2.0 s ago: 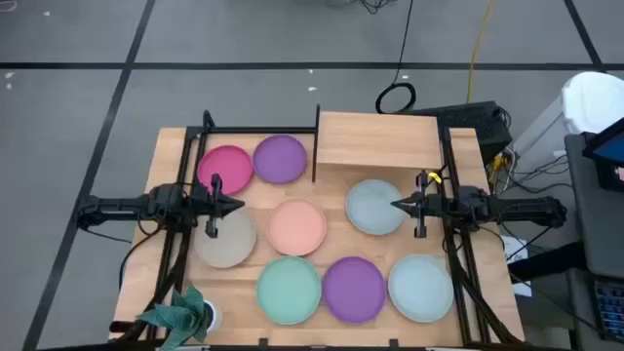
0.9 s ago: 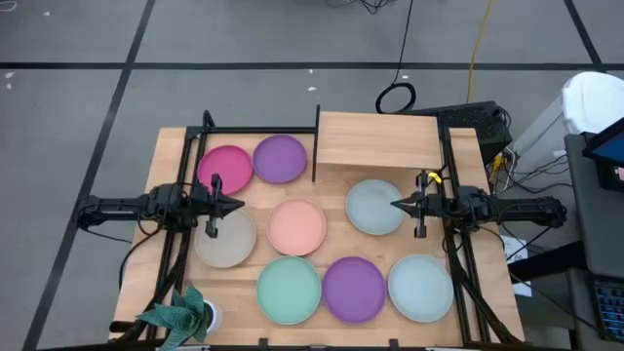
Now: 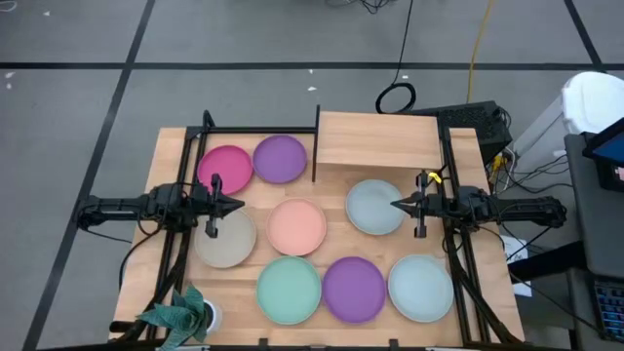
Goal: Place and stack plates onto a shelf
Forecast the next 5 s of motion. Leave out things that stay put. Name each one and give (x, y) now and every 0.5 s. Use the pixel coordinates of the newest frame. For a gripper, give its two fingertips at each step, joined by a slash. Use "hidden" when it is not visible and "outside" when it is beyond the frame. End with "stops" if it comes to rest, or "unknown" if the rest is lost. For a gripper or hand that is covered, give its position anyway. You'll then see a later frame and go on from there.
light blue plate: (375, 207) (375, 207) (375, 207) (375, 207) (375, 207) (375, 207) (375, 207) (375, 207) (375, 207) (372, 210) (363, 221)
robot's left gripper: (245, 205)/(245, 205) (245, 205)/(245, 205) (244, 203)/(244, 203) (243, 202)/(243, 202) (240, 199)/(240, 199) (236, 190)/(236, 191) (259, 210)/(259, 210) (264, 219)/(264, 220) stops
robot's right gripper: (391, 205)/(391, 205) (396, 199)/(396, 199) (392, 192)/(392, 192) (370, 193)/(370, 193) (357, 218)/(357, 218) (355, 226)/(355, 226) (367, 234)/(367, 233) (371, 243)/(371, 233) (370, 238)/(371, 231) (369, 237)/(369, 237) (359, 248)/(359, 248)

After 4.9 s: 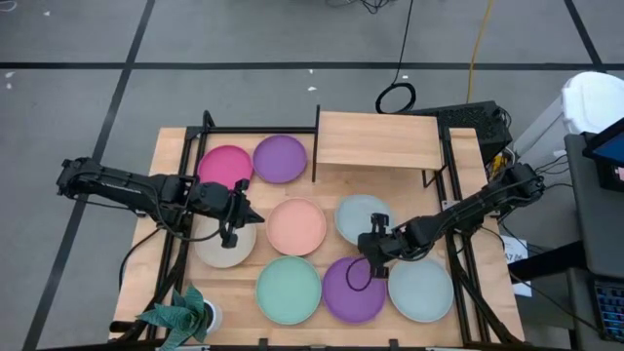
light blue plate: (365, 221) (356, 220) (369, 201) (386, 165) (397, 137) (403, 136) (408, 135) stops
robot's left gripper: (265, 221)/(265, 221) (265, 221)/(265, 221) (265, 221)/(265, 221) (265, 221)/(265, 221) (265, 221)/(265, 221) (264, 224)/(264, 224) (265, 224)/(265, 224) (265, 220)/(265, 220) (254, 225)/(254, 227) (247, 195)/(248, 200) (248, 179)/(251, 183)
robot's right gripper: (361, 247)/(361, 247) (356, 251)/(356, 251) (368, 231)/(368, 231) (379, 192)/(379, 192) (384, 165)/(384, 165) (393, 156)/(393, 156) (393, 157)/(393, 156) (392, 158)/(393, 156) (381, 169)/(385, 163) (357, 201)/(359, 193) (358, 208)/(359, 200)

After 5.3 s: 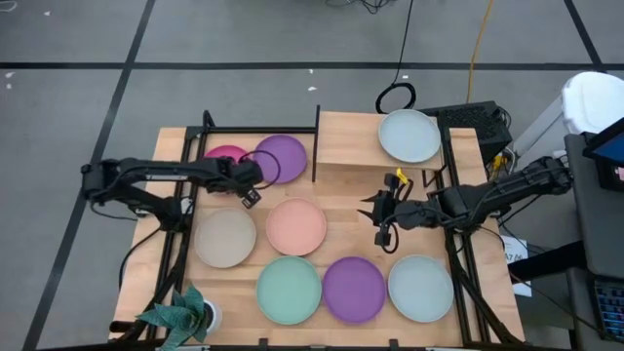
hot pink plate: (225, 170) (225, 170) (225, 170) (228, 160) (238, 140) (260, 126) (288, 116) (329, 113) (355, 109) (353, 117) (351, 125)
robot's left gripper: (242, 180)/(247, 185) (239, 178)/(248, 188) (243, 181)/(247, 187) (244, 180)/(245, 180) (251, 166)/(251, 167) (269, 152)/(269, 152) (289, 149)/(289, 150) (324, 145)/(324, 146) (350, 141)/(350, 142) (351, 143)/(351, 144) (349, 152)/(349, 153)
robot's right gripper: (358, 208)/(359, 201) (358, 209)/(360, 201) (358, 209)/(360, 201) (358, 212)/(360, 204) (359, 213)/(360, 205) (360, 213)/(362, 205) (363, 223)/(364, 215) (367, 229)/(368, 221) (372, 231)/(372, 223) stops

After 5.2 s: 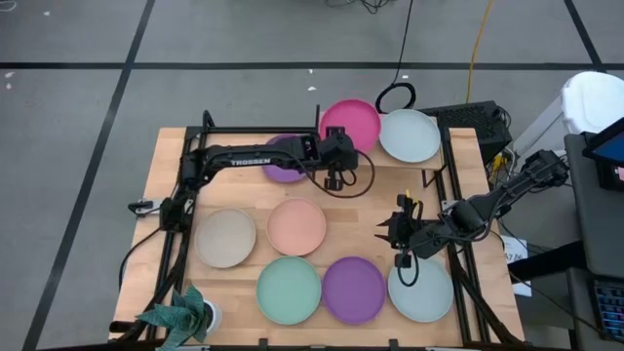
light blue plate: (420, 288) (420, 288) (420, 288) (420, 288) (420, 288) (420, 288) (420, 288) (420, 288) (416, 279) (418, 265) (404, 242)
robot's left gripper: (347, 155)/(347, 156) (345, 157)/(345, 158) (347, 155)/(347, 160) (340, 173)/(340, 178) (316, 215)/(315, 220) (316, 246)/(314, 251) (318, 261)/(317, 266) (316, 272)/(315, 278) (314, 278)/(313, 283) (314, 278)/(313, 283) (308, 276)/(307, 281)
robot's right gripper: (375, 234)/(376, 226) (375, 234)/(376, 226) (375, 234)/(376, 226) (375, 236)/(376, 228) (377, 271)/(378, 263) (393, 316)/(394, 308) (405, 325)/(406, 316) (404, 319)/(404, 310) (408, 310)/(409, 309) (414, 292)/(414, 292) (406, 271)/(406, 271)

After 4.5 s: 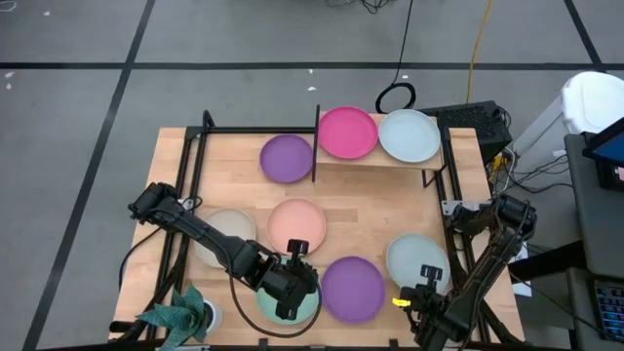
light blue plate: (418, 265) (404, 242) (404, 202) (399, 169) (407, 137) (407, 135) stops
robot's left gripper: (314, 278)/(313, 283) (308, 276)/(307, 281) (314, 276)/(313, 281) (317, 267)/(316, 272) (319, 263)/(318, 268) (319, 262)/(318, 267) (319, 261)/(318, 266) (318, 262)/(317, 267) (316, 262)/(315, 267) (300, 259)/(299, 264) (296, 260)/(296, 264)
robot's right gripper: (414, 292)/(414, 292) (406, 271)/(406, 271) (406, 232)/(406, 232) (401, 196)/(401, 196) (405, 165)/(405, 165) (407, 152)/(407, 152) (407, 151)/(407, 151) (405, 156)/(406, 151) (403, 159)/(405, 149) (393, 198)/(393, 188) (381, 228)/(379, 218)

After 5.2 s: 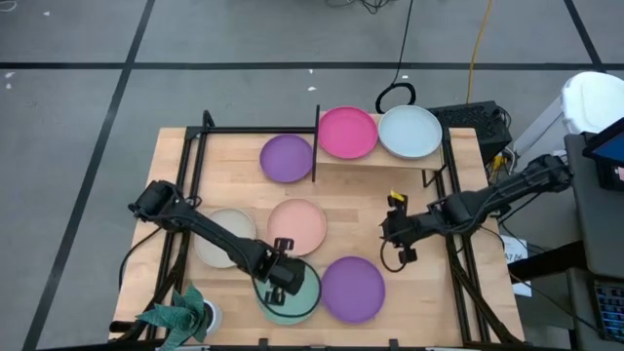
mint green plate: (289, 290) (289, 290) (289, 290) (289, 290) (288, 289) (291, 289) (308, 278) (324, 241) (334, 192) (344, 142) (351, 114)
robot's left gripper: (291, 272)/(290, 277) (266, 300)/(264, 304) (255, 312)/(252, 316) (264, 308)/(257, 314) (263, 306)/(258, 309) (265, 307)/(264, 308) (281, 296)/(280, 296) (306, 255)/(306, 255) (332, 190)/(331, 190) (336, 142)/(336, 143) (344, 147)/(344, 148)
robot's right gripper: (379, 236)/(378, 227) (375, 245)/(373, 236) (373, 246)/(372, 240) (373, 246)/(372, 241) (373, 246)/(372, 241) (373, 246)/(372, 241) (374, 246)/(373, 240) (383, 250)/(383, 245) (388, 248)/(388, 242) (385, 248)/(385, 242) (383, 246)/(383, 240)

